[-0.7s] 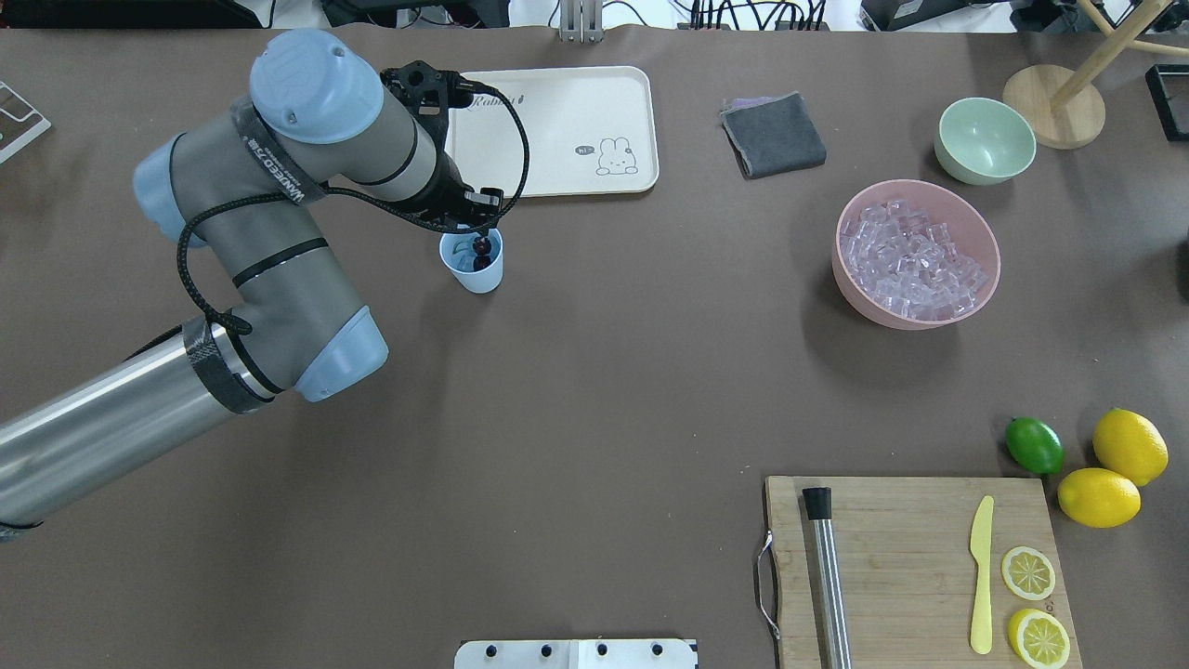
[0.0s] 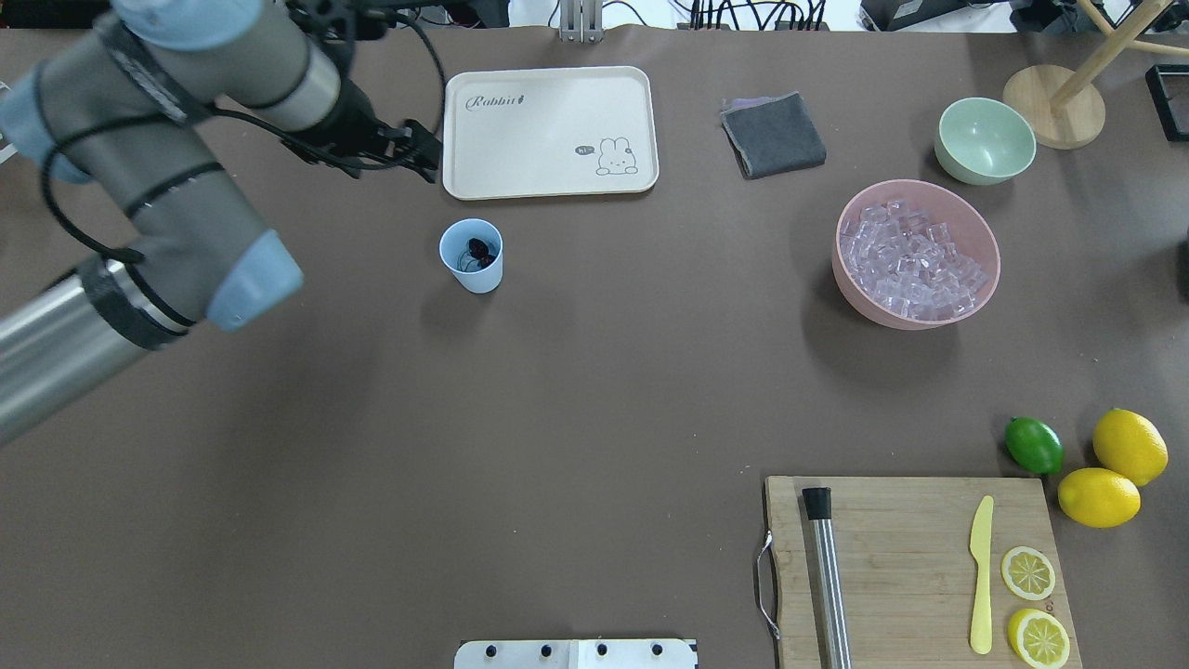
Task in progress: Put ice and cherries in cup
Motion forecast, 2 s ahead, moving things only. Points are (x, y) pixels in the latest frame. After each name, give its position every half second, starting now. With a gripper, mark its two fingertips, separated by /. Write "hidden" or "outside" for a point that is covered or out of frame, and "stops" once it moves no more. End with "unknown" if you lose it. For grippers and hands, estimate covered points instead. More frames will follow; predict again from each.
robot's left gripper: (325, 156)/(394, 161) (11, 75)/(80, 88) outside outside outside

